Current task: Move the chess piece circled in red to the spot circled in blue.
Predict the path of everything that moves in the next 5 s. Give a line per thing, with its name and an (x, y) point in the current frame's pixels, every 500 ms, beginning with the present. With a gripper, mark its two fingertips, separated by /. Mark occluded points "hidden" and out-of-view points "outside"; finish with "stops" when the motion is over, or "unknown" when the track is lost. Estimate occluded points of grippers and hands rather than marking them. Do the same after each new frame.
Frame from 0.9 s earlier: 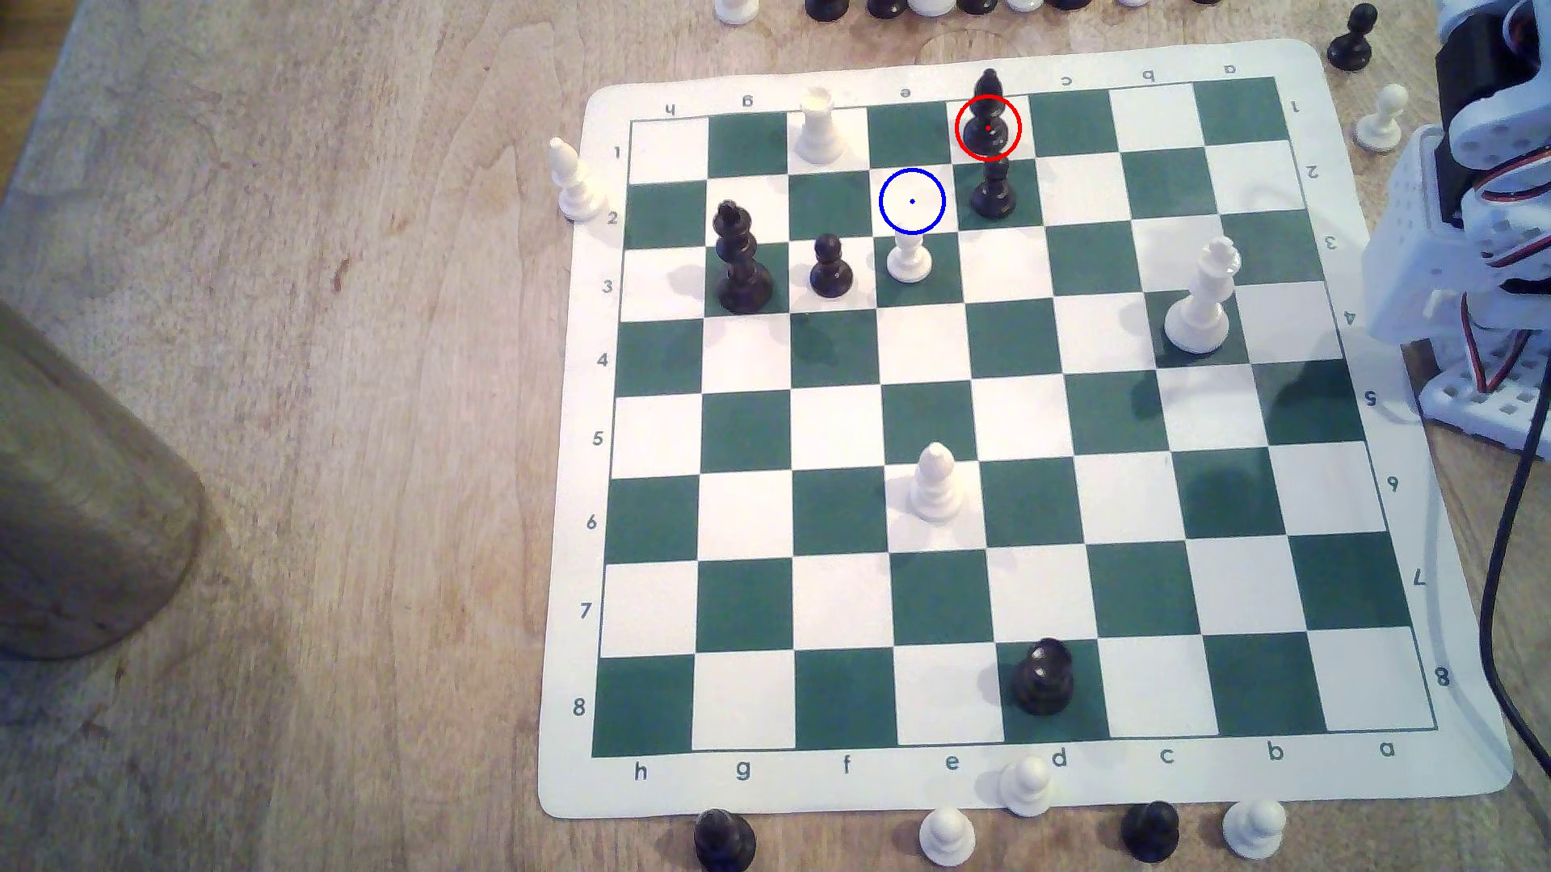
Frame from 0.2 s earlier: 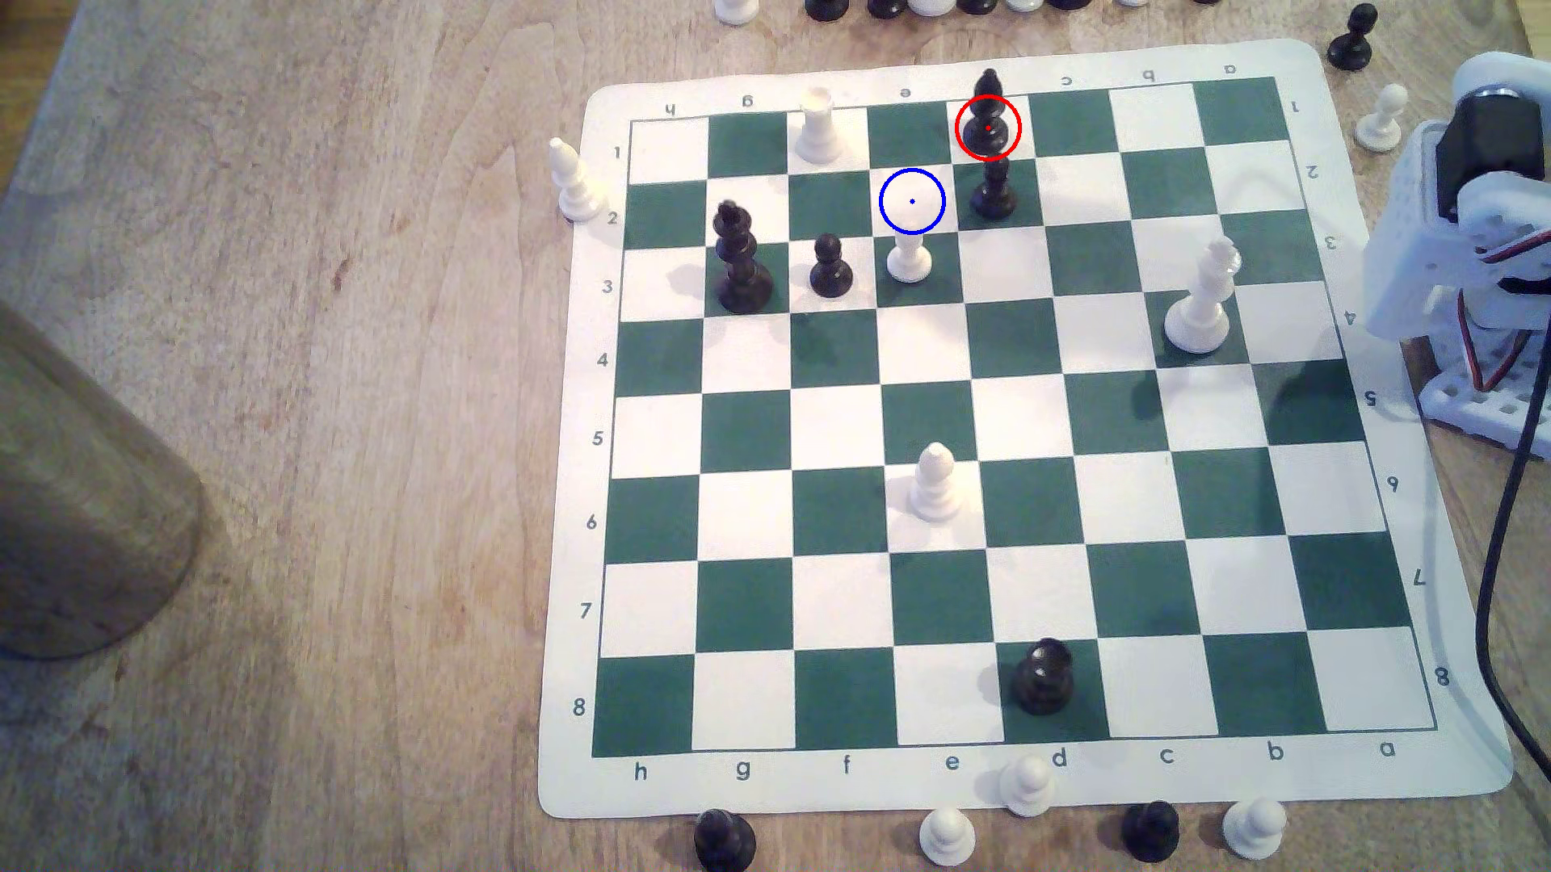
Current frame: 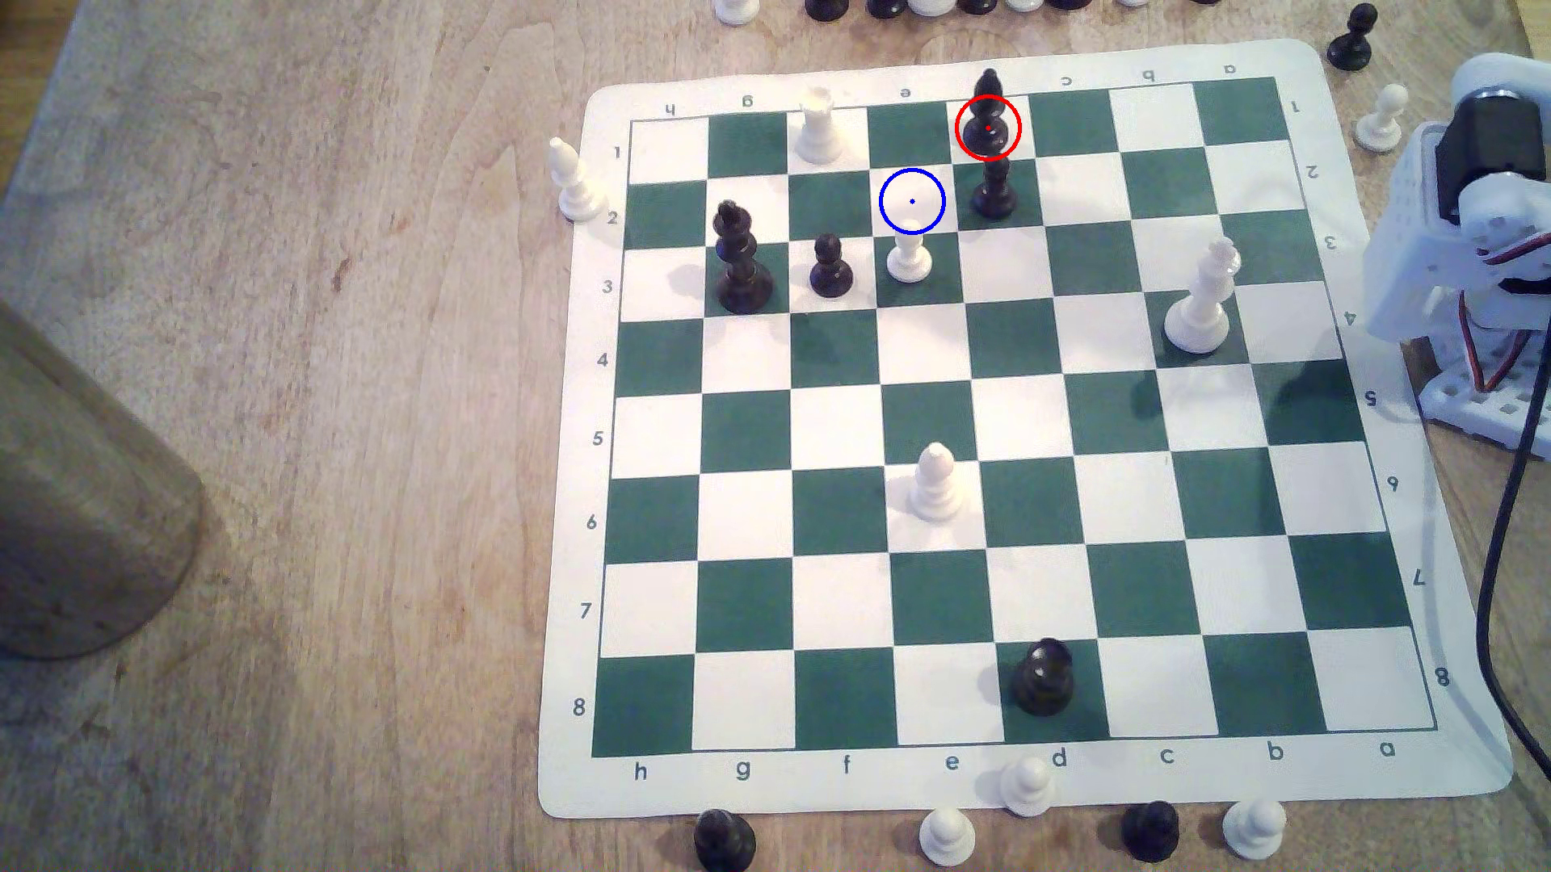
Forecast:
black chess bishop: (984, 116) (984, 116) (984, 116) (984, 116) (984, 116) (984, 116) (984, 116) (983, 116) (982, 116) (982, 116) (976, 56)
gripper: outside outside (1133, 24)/(1133, 24) (1095, 46)/(1109, 31) (1034, 51)/(1061, 25) (998, 75)/(1025, 48) (985, 104)/(1012, 76) (979, 120)/(1003, 96) (977, 132)/(999, 109) (967, 125)/(981, 111) (967, 75)/(981, 61)

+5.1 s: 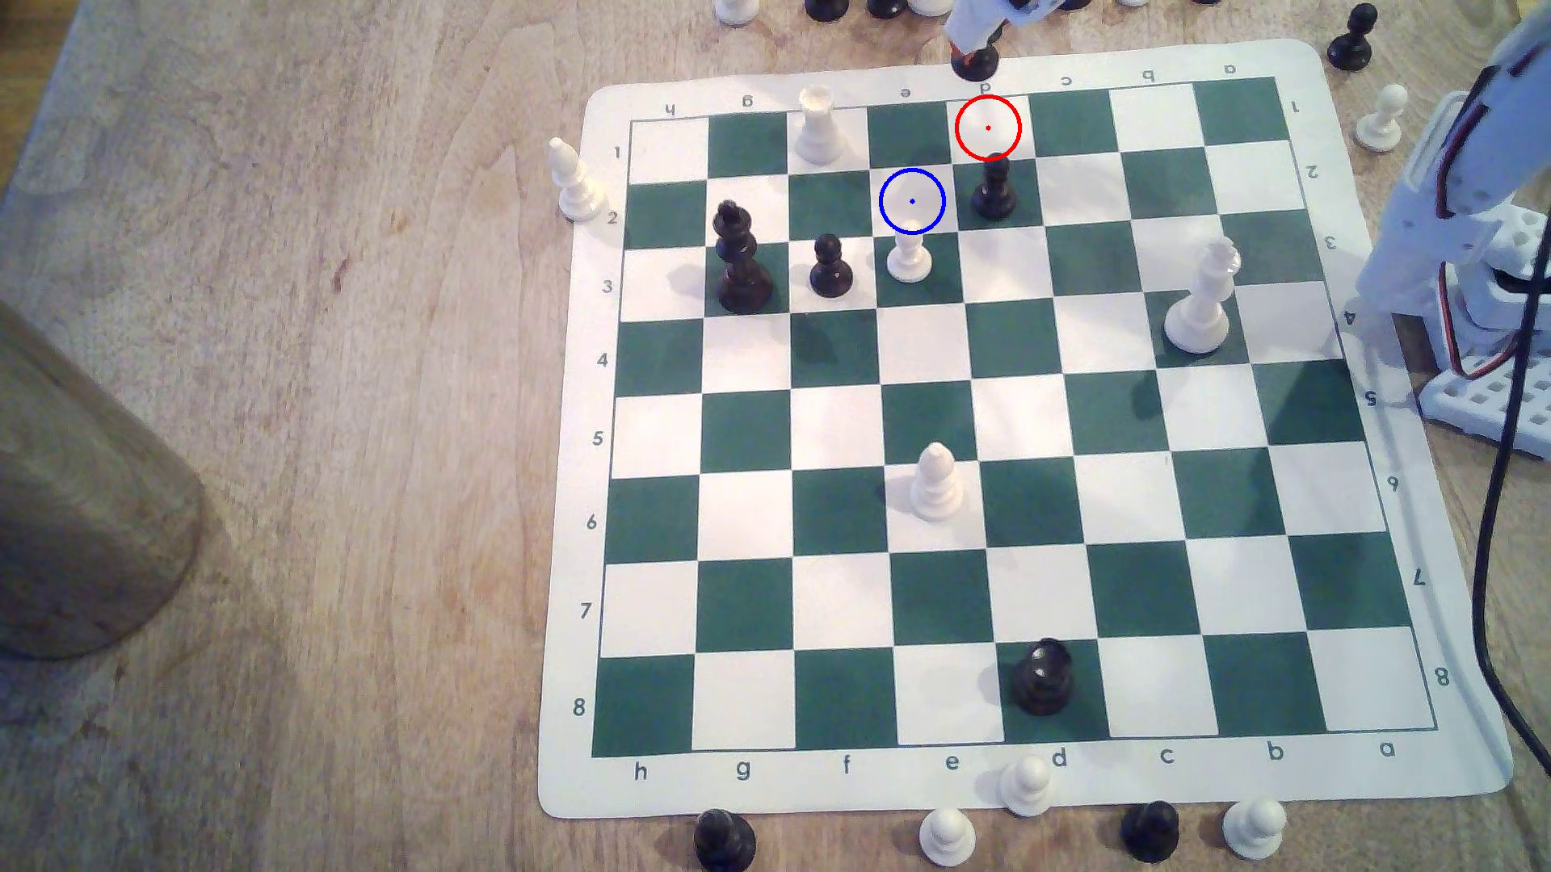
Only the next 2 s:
black chess bishop: (974, 41) (923, 111) (914, 160) (911, 174) (914, 177)
gripper: (961, 55)/(976, 41) (913, 123)/(924, 107) (903, 169)/(913, 153) (898, 188)/(908, 172) (903, 191)/(913, 174)

